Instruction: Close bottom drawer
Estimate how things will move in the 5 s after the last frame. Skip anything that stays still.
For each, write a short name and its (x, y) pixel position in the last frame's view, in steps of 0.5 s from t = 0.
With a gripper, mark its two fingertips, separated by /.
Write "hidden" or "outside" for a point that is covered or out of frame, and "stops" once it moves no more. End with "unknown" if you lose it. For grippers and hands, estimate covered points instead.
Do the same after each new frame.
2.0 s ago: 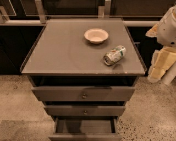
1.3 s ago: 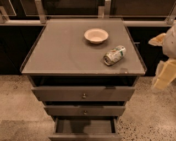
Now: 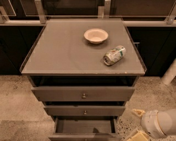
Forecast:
robot gripper with yellow fingers: (132, 111)/(125, 140) (127, 119)/(125, 132) (124, 123)/(125, 126) (123, 124)/(123, 126) (121, 126)/(122, 128) (120, 129)/(120, 131) (118, 132)/(118, 134) (116, 134)/(117, 136) (114, 136)/(114, 138) (112, 136)/(113, 138) (112, 136)/(112, 138)

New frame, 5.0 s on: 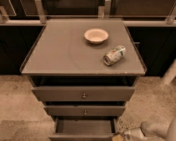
gray wooden drawer with metal knob: (86, 128) (86, 128) (86, 128) (86, 128) (86, 128) (86, 128) (86, 128) (86, 126) (86, 123) (86, 121) (86, 121)
robot gripper with yellow fingers: (112, 136)/(112, 138) (111, 136)/(111, 138) (111, 136)/(111, 138) (110, 136)/(110, 138) (109, 136)/(109, 138) (106, 137)/(106, 139) (107, 137)/(107, 139) (104, 135)/(104, 137) (101, 132)/(101, 134) (99, 129)/(99, 131) (98, 128)/(98, 130)

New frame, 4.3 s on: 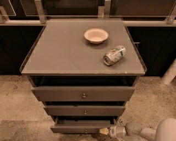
gray wooden drawer with metal knob: (86, 122) (86, 121) (86, 120) (86, 119) (86, 117) stops
robot gripper with yellow fingers: (100, 129)/(100, 131) (99, 129)/(99, 131) (98, 128)/(98, 130) (97, 127)/(97, 129) (97, 124)/(97, 126) (96, 122)/(96, 124) (98, 121)/(98, 123) (102, 121)/(102, 123) (114, 121)/(113, 123) (118, 122)/(118, 123) (120, 122)/(120, 123)

